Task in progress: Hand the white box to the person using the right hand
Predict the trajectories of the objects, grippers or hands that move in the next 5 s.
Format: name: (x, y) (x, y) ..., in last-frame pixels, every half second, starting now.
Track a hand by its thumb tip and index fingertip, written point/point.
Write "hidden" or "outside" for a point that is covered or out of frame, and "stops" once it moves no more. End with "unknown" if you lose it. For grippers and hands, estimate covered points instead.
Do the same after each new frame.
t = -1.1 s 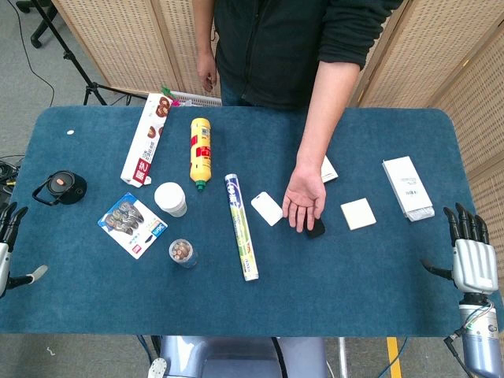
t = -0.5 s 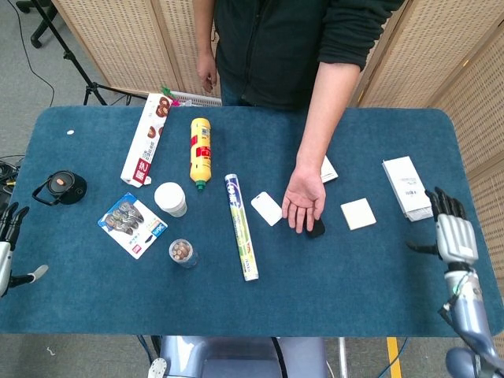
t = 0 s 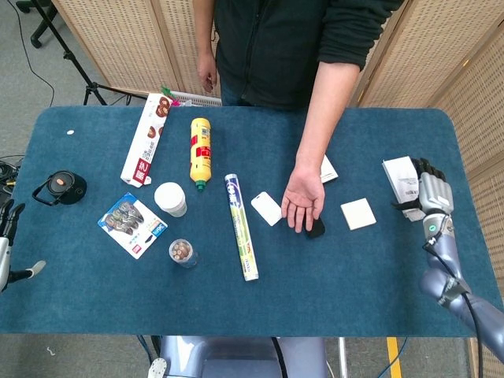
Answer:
white box: (408, 188) (408, 188) (408, 188) (404, 191) (410, 191) (435, 189) (462, 189) (437, 190) (344, 197) (310, 198) (310, 203)
right robot hand: (392, 205)/(413, 159) (380, 198)/(403, 161) (384, 201)/(409, 165) (392, 208)/(416, 172) (397, 208)/(422, 170) (421, 208)/(446, 167) (448, 212)/(472, 166) (430, 221)/(442, 165) (351, 230)/(339, 175) (323, 228)/(301, 176) (332, 232)/(312, 175)

